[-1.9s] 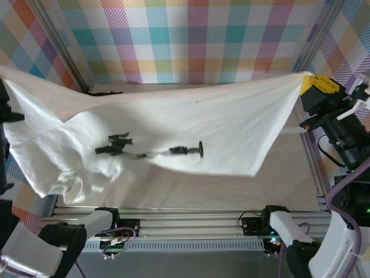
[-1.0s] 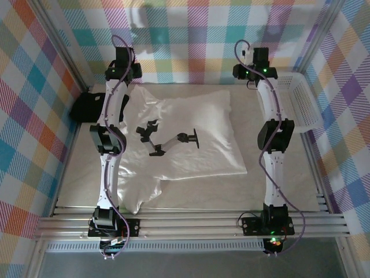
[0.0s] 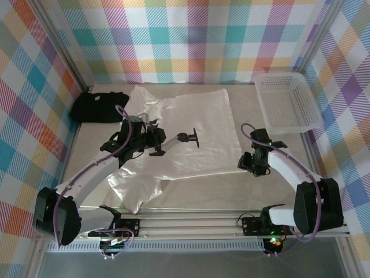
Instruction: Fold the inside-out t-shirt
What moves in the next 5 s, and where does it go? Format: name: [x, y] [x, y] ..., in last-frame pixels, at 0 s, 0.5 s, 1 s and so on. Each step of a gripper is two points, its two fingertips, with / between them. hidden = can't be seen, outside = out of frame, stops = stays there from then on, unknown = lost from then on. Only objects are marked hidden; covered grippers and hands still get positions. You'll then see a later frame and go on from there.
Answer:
white t-shirt: [169, 142] [172, 139] [176, 135] [177, 133] [178, 131] [180, 127] [180, 127] [180, 127] [180, 127] [176, 123] [167, 115]
robot's left gripper: [154, 137]/[163, 134] [152, 137]/[161, 135] [154, 152]/[164, 151] [162, 179]/[172, 180] [168, 170]/[178, 171] [175, 159]/[185, 161] [190, 185]/[198, 190] [188, 181]/[195, 186] [193, 184]/[195, 185] [155, 139]/[155, 139] [39, 75]/[39, 75]
robot's right gripper: [241, 167]/[250, 171] [243, 169]/[247, 171] [252, 137]/[253, 137] [257, 127]/[257, 127] [255, 127]/[255, 127] [255, 128]/[255, 128] [254, 127]/[254, 127] [254, 127]/[254, 127] [253, 127]/[253, 127] [260, 113]/[260, 113] [298, 71]/[298, 71]

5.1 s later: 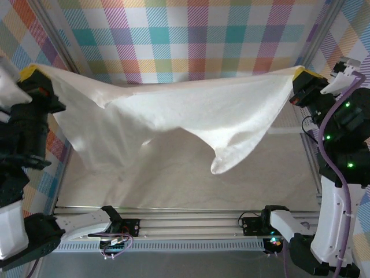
white t-shirt: [165, 113] [182, 130] [158, 110] [143, 125] [157, 139] [172, 142] [172, 142] [173, 142] [183, 140] [187, 141] [187, 141]
robot's left gripper: [39, 66]/[39, 66] [96, 48]/[96, 48] [54, 50]/[54, 50] outside [107, 40]/[107, 40] [139, 82]/[147, 81] [132, 108]/[143, 103] [137, 143]/[147, 138] [149, 146]/[159, 141] [142, 129]/[152, 124] [141, 112]/[151, 108]
robot's right gripper: [300, 69]/[300, 69] [272, 61]/[272, 61] [287, 53]/[287, 53] [316, 66]/[316, 66] [266, 58]/[266, 58] [234, 83]/[240, 84] [221, 120]/[228, 121] [231, 143]/[238, 146] [245, 138]/[251, 141] [246, 137]/[252, 140] [232, 131]/[239, 133]

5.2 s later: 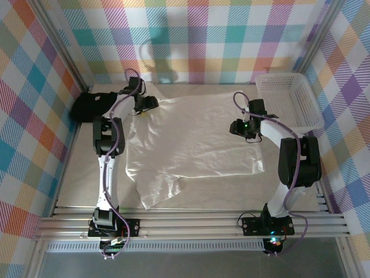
robot's left gripper: [146, 110]/[156, 106] [154, 109]/[165, 107] [138, 110]/[149, 106] [141, 113]/[152, 108] [158, 137]/[170, 133] [154, 156]/[167, 152] [153, 162]/[165, 158] stops
robot's right gripper: [232, 131]/[238, 133] [230, 131]/[237, 133] [230, 134]/[238, 136] [237, 141]/[245, 144] [252, 159]/[259, 163] [257, 163]/[261, 165] [264, 161]/[264, 161] [262, 160]/[268, 162] [259, 164]/[267, 168] stops

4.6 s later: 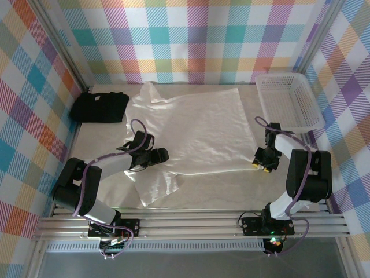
white t-shirt: [184, 138] [184, 138] [184, 138] [184, 138] [184, 138] [184, 138] [184, 135] [184, 131] [185, 127] [186, 125] [186, 124]
robot's left gripper: [154, 160]/[166, 157] [153, 161]/[166, 158] [142, 167]/[155, 163] [138, 201]/[149, 199] [144, 203]/[150, 202] [145, 202]/[145, 202] [138, 179]/[138, 179] [135, 169]/[135, 169] [136, 151]/[136, 151] [134, 139]/[134, 139] [135, 134]/[135, 134]
robot's right gripper: [257, 166]/[264, 169] [259, 166]/[264, 168] [259, 164]/[259, 164] [257, 159]/[257, 159] [257, 158]/[257, 158] [257, 158]/[257, 158] [259, 155]/[259, 155] [260, 144]/[260, 145] [256, 138]/[257, 138] [254, 132]/[254, 132] [253, 130]/[253, 130]

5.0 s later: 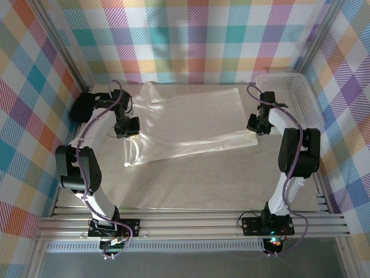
white t-shirt: [186, 124] [186, 123] [186, 122] [186, 122] [193, 135] [195, 140] [195, 141] [195, 141] [195, 141] [195, 141] [194, 145]
robot's left gripper: [135, 134]/[135, 134] [134, 126]/[134, 126] [128, 129]/[136, 126] [134, 146]/[144, 141] [136, 161]/[146, 156] [136, 167]/[146, 162] [136, 169]/[144, 163] [136, 169]/[144, 163] [136, 169]/[145, 163] [134, 164]/[143, 158] [144, 159]/[153, 155]
robot's right gripper: [253, 130]/[253, 130] [248, 124]/[250, 125] [236, 124]/[246, 125] [225, 134]/[233, 135] [239, 151]/[245, 152] [191, 150]/[200, 145] [160, 161]/[165, 152] [166, 151]/[166, 151] [184, 133]/[191, 132] [211, 145]/[219, 145] [232, 156]/[240, 158]

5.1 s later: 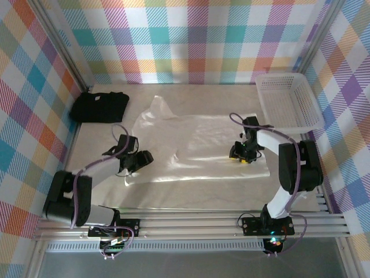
white t-shirt: [194, 147] [193, 155] [193, 155] [193, 154] [193, 153] stops
robot's left gripper: [141, 165]/[150, 160] [136, 141]/[146, 135] [141, 133]/[151, 128] [141, 134]/[152, 129] [142, 135]/[152, 129] [144, 118]/[155, 114] [150, 102]/[158, 99] [153, 103]/[157, 102] [155, 102]/[155, 102] [152, 95]/[152, 95] [143, 105]/[143, 105]
robot's right gripper: [233, 159]/[240, 161] [235, 139]/[245, 142] [246, 119]/[255, 120] [249, 123]/[258, 124] [248, 121]/[253, 122] [250, 120]/[250, 120] [248, 119]/[248, 119] [245, 118]/[245, 118] [249, 116]/[249, 116] [250, 114]/[250, 114] [254, 118]/[254, 118]

